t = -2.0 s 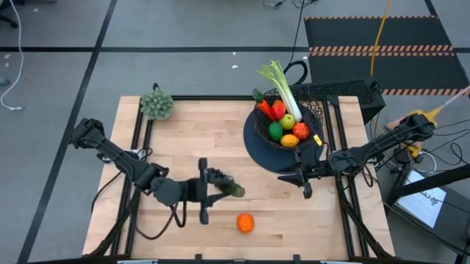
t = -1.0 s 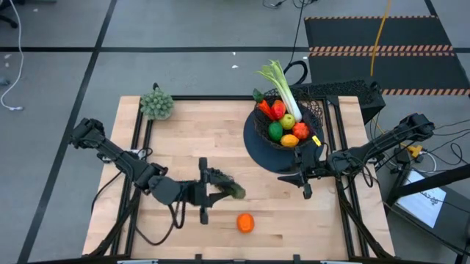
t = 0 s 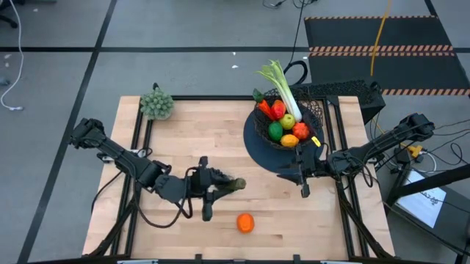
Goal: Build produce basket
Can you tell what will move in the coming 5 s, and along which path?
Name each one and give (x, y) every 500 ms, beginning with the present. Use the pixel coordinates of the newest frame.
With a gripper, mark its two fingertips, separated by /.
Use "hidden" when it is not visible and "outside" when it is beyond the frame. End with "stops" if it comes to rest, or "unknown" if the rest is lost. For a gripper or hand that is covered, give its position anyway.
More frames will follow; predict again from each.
green cucumber: (233, 186) (232, 191) (233, 187) (249, 180) (263, 174) (270, 173) (271, 174) (278, 152) (280, 136) (278, 133) (274, 131)
robot's left gripper: (234, 183)/(235, 190) (234, 185)/(233, 193) (235, 183)/(235, 191) (249, 168)/(251, 175) (264, 171)/(266, 178) (270, 170)/(272, 177) (273, 171)/(275, 178) (254, 159)/(258, 177) (238, 157)/(242, 170) (240, 158)/(243, 170) (240, 162)/(243, 174)
robot's right gripper: (277, 175)/(276, 168) (277, 175)/(276, 168) (278, 174)/(277, 167) (278, 177)/(276, 167) (276, 178)/(275, 166) (276, 178)/(275, 167) (276, 176)/(275, 170) (280, 153)/(282, 147) (274, 123)/(277, 118) (279, 114)/(282, 111) (270, 118)/(274, 115)

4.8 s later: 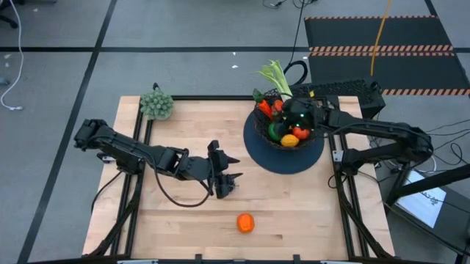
green cucumber: (276, 131) (272, 131) (267, 132) stops
orange: (245, 223) (245, 223) (245, 223) (245, 223) (245, 223) (245, 223) (245, 223) (245, 223) (244, 217) (243, 210) (242, 202)
robot's left gripper: (240, 161)/(243, 173) (240, 162)/(243, 174) (238, 168)/(239, 180) (237, 198)/(235, 211) (241, 215)/(238, 235) (248, 217)/(246, 240) (247, 214)/(246, 237) (245, 213)/(244, 234) (246, 211)/(246, 232) (247, 214)/(246, 231) (244, 196)/(241, 215)
robot's right gripper: (273, 116)/(276, 112) (269, 120)/(274, 115) (269, 140)/(273, 132) (275, 189)/(275, 177) (275, 200)/(274, 187) stops

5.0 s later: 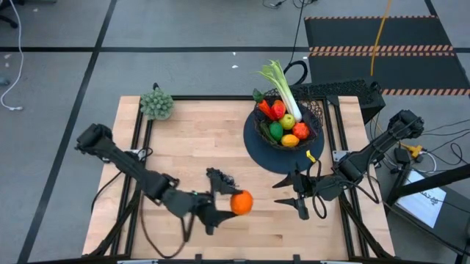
orange: (242, 202) (239, 196) (243, 191) (236, 208) (233, 216) (238, 208) (244, 200) (249, 197) (255, 196) (260, 186) (266, 161)
robot's left gripper: (244, 196)/(241, 215) (239, 186)/(238, 210) (242, 180)/(244, 202) (240, 198)/(235, 220) (236, 210)/(229, 226) (238, 195)/(234, 213) (244, 191)/(240, 208) (249, 191)/(245, 208) (244, 190)/(242, 209) (232, 179)/(234, 207) (232, 171)/(236, 199)
robot's right gripper: (275, 201)/(273, 188) (271, 195)/(270, 182) (260, 206)/(261, 195) (260, 198)/(263, 187) (260, 199)/(263, 186) (254, 206)/(252, 192) (250, 207)/(249, 187) (248, 205)/(247, 187) (252, 207)/(250, 188) (262, 204)/(264, 186) (264, 200)/(268, 183)

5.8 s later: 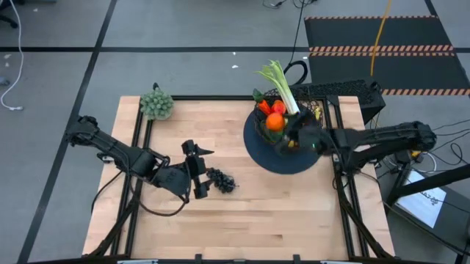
orange: (275, 122) (294, 111) (304, 104) (306, 106) stops
robot's left gripper: (214, 152)/(221, 176) (215, 148)/(223, 170) (215, 147)/(222, 169) (217, 154)/(222, 176) (219, 154)/(223, 176) (219, 152)/(224, 174) (220, 163)/(220, 184) (221, 166)/(221, 178) stops
robot's right gripper: (269, 130)/(279, 116) (287, 118)/(297, 108) (299, 106)/(312, 99) (295, 105)/(310, 97) (274, 151)/(276, 136) (253, 175)/(254, 161) (240, 184)/(240, 172) (237, 190)/(237, 181) (236, 187)/(236, 181) (234, 184)/(234, 183) (233, 181)/(233, 181)

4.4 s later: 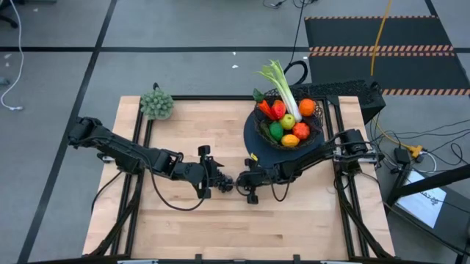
bunch of dark grapes: (221, 180) (227, 180) (233, 179) (245, 177) (255, 169) (261, 166) (261, 165) (260, 164) (265, 160) (275, 154) (269, 136)
robot's right gripper: (235, 184)/(235, 184) (233, 181)/(233, 181) (235, 180)/(235, 180) (247, 169)/(247, 169) (261, 161)/(261, 161) (265, 153)/(265, 153) (265, 153)/(265, 153) (265, 153)/(265, 153) (269, 151)/(269, 150) (285, 140)/(285, 140) (276, 127)/(276, 126)

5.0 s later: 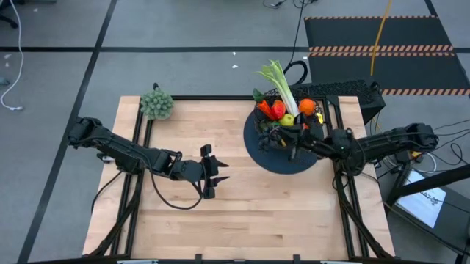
bunch of dark grapes: (269, 136) (278, 121) (280, 120) (283, 118) (285, 118) (287, 120) (289, 125) (292, 131) stops
robot's left gripper: (229, 166)/(230, 177) (229, 166)/(229, 177) (229, 166)/(230, 177) (229, 166)/(230, 177) (229, 166)/(230, 177) (229, 166)/(230, 177) (229, 166)/(230, 177) (232, 160)/(233, 170) (223, 165)/(223, 165) (226, 160)/(226, 160) (226, 155)/(226, 158)
robot's right gripper: (276, 127)/(276, 126) (282, 113)/(282, 113) (284, 113)/(284, 113) (291, 111)/(291, 111) (296, 110)/(296, 109) (295, 111)/(302, 106) (282, 135)/(287, 127) (282, 165)/(282, 158) (284, 169)/(284, 169) (290, 169)/(290, 168) (292, 171)/(292, 171)

